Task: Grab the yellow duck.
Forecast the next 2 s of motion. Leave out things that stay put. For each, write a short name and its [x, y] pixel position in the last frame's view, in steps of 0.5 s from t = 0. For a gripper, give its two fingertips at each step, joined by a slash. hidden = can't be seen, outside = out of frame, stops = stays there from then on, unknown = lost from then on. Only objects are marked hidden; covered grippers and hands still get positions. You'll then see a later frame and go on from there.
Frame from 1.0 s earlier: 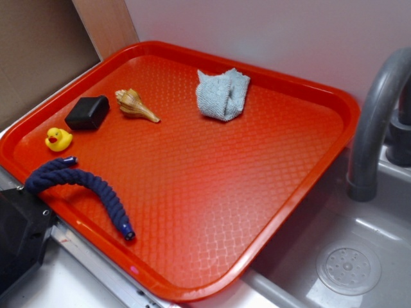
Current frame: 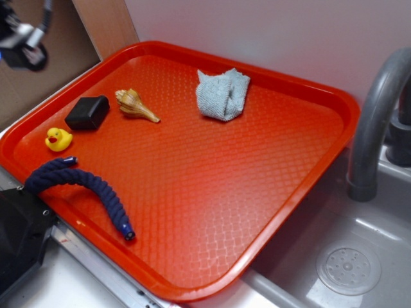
robot's right gripper: outside/[38, 61] [41, 96]/[78, 99] [46, 127]/[80, 133] [57, 138]/[85, 147] [58, 138]/[83, 146]

